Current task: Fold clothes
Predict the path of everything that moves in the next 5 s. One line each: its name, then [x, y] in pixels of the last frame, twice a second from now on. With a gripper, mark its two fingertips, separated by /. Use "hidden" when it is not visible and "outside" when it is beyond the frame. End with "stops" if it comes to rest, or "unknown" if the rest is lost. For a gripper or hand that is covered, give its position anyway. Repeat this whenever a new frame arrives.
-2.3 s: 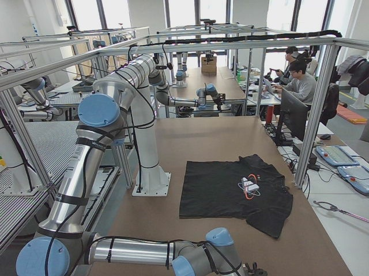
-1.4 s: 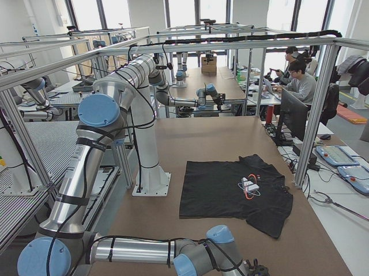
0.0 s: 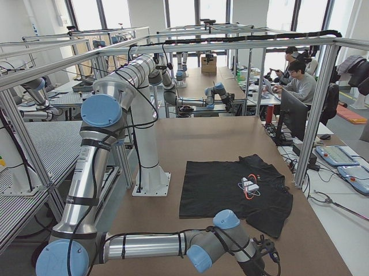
left gripper: [228, 113]/[229, 112] [236, 122]/[238, 122] [243, 135]/[245, 135] [250, 148]/[252, 147] [253, 154]/[255, 154] [254, 157]/[256, 156] [254, 157]/[256, 157] [254, 157]/[256, 156] [256, 159]/[258, 158] [258, 162]/[260, 162] [256, 174]/[257, 173]
right gripper: outside [276, 275]/[280, 274] [279, 267]/[283, 266] [282, 259]/[286, 257] [282, 256]/[285, 253] [280, 255]/[283, 253] [278, 255]/[282, 253] [278, 255]/[281, 252] [276, 254]/[280, 252] stops

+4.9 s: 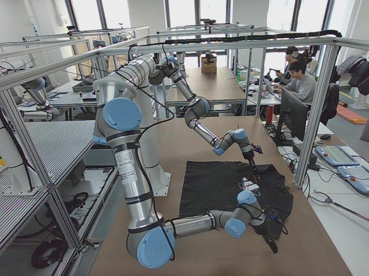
left gripper: [256, 174]/[258, 173] [254, 175]/[256, 174] [252, 176]/[254, 176] [251, 177]/[253, 177] [250, 178]/[252, 178] [249, 179]/[252, 178] [251, 177]/[253, 176] [255, 170]/[257, 170] [254, 168]/[257, 167] [253, 167]/[256, 166] [244, 165]/[246, 164]
right gripper: [274, 254]/[278, 251] [273, 249]/[276, 247] [271, 245]/[275, 243] [274, 243]/[277, 242] [277, 242]/[280, 241] [277, 237]/[280, 236] [274, 225]/[277, 224] [268, 200]/[271, 199] [259, 186]/[262, 186] [257, 189]/[260, 188] [245, 193]/[248, 192]

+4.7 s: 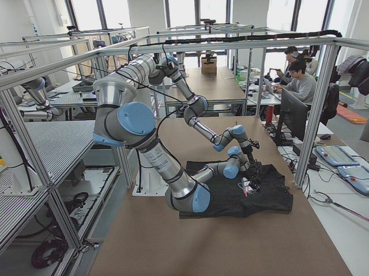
left gripper: [253, 166]/[255, 166] [238, 164]/[241, 163] [224, 162]/[226, 161] [210, 160]/[212, 159] [197, 160]/[199, 159] [189, 161]/[191, 160] [187, 163]/[189, 162] stops
right gripper: [257, 191]/[260, 190] [237, 194]/[240, 193] [218, 196]/[221, 195] [198, 199]/[202, 198] [185, 207]/[189, 205] [177, 211]/[181, 210] stops

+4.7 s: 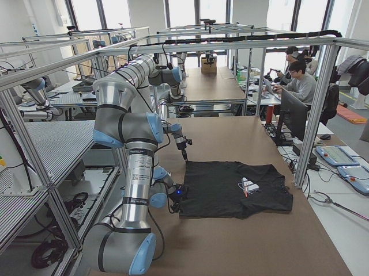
black T-shirt: [234, 189] [234, 189] [234, 189] [234, 189] [234, 189] [234, 189] [234, 189] [234, 189] [236, 187] [231, 185] [216, 183]
left gripper: [186, 163]/[188, 162] [187, 163]/[189, 162] [188, 162]/[190, 162] [188, 162]/[190, 162] [188, 162]/[190, 162] [188, 162]/[190, 162] [188, 162]/[190, 162] [188, 162]/[190, 161] [192, 153]/[194, 152] [190, 145]/[192, 144] [179, 140]/[180, 140]
right gripper: [178, 213]/[182, 212] [177, 215]/[181, 214] [177, 218]/[181, 216] [176, 219]/[180, 218] [176, 220]/[179, 218] [177, 219]/[180, 218] [178, 218]/[180, 217] [179, 216]/[181, 216] [183, 201]/[185, 201] [181, 189]/[183, 189] [168, 183]/[170, 182]

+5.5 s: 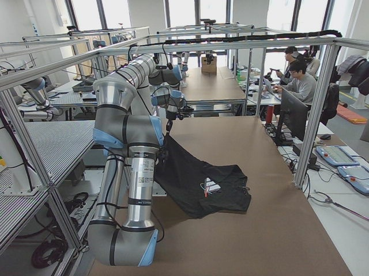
black T-shirt: [199, 182] [206, 184] [212, 186] [216, 188] [219, 189] [221, 191] stops
left gripper: [167, 135]/[168, 135] [185, 136]/[186, 136] [202, 136]/[204, 136] [217, 140]/[219, 139] [226, 148]/[228, 147] [236, 156]/[237, 155] [237, 159]/[239, 158] [230, 157]/[232, 156] [223, 154]/[225, 154] [212, 160]/[215, 160] [204, 164]/[206, 164]
right gripper: [154, 176]/[156, 175] [172, 180]/[174, 180] [190, 184]/[192, 184] [205, 189]/[207, 189] [214, 196]/[217, 195] [223, 202]/[226, 201] [229, 206]/[233, 205] [232, 208]/[236, 206] [234, 209]/[239, 208] stops

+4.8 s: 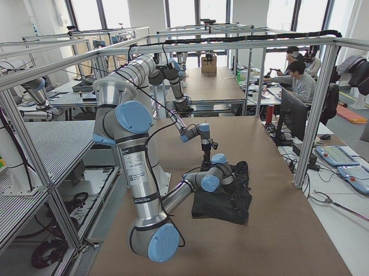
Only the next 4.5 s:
black T-shirt: [223, 193] [223, 193] [223, 192] [224, 190] [234, 185] [240, 182] [243, 183] stops
left gripper: [205, 164]/[208, 164] [202, 164]/[204, 164] [206, 160]/[208, 160] [213, 156]/[215, 156] [238, 156]/[239, 155] [254, 157]/[256, 156] [261, 160]/[263, 159] [264, 161]/[266, 160] [262, 161]/[265, 160] [261, 161]/[263, 160]
right gripper: [234, 210]/[239, 209] [234, 210]/[239, 209] [234, 210]/[238, 209] [233, 210]/[237, 209] [232, 210]/[236, 209] [231, 210]/[235, 208] [229, 209]/[233, 208] [228, 208]/[232, 207] [227, 206]/[231, 205] [226, 205]/[230, 204]

